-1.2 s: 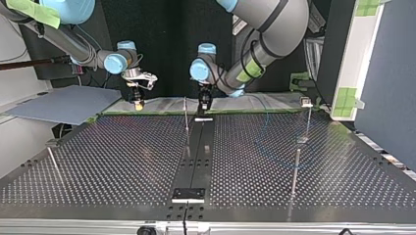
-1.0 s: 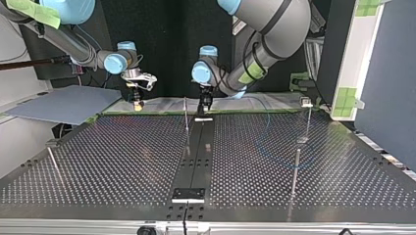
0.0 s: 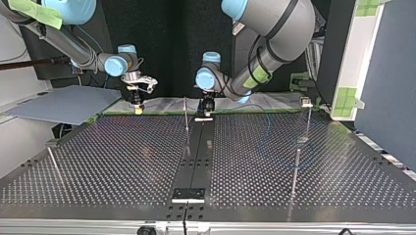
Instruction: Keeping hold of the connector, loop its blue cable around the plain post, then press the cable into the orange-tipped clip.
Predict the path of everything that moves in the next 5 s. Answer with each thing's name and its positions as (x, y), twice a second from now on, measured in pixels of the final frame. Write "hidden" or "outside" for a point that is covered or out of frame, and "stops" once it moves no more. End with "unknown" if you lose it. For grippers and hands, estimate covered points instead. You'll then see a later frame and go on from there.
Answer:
robot's left gripper: (208, 115) (210, 115) (206, 107) (195, 98) (192, 95) (189, 95) (188, 93) (189, 93) (193, 92) stops

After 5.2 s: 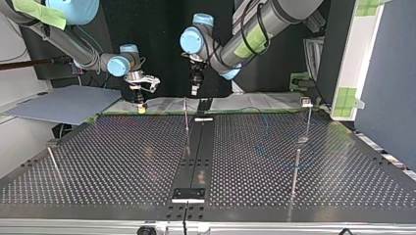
robot's left gripper: (196, 91) (197, 90) (204, 82) (213, 75) (219, 69) stops

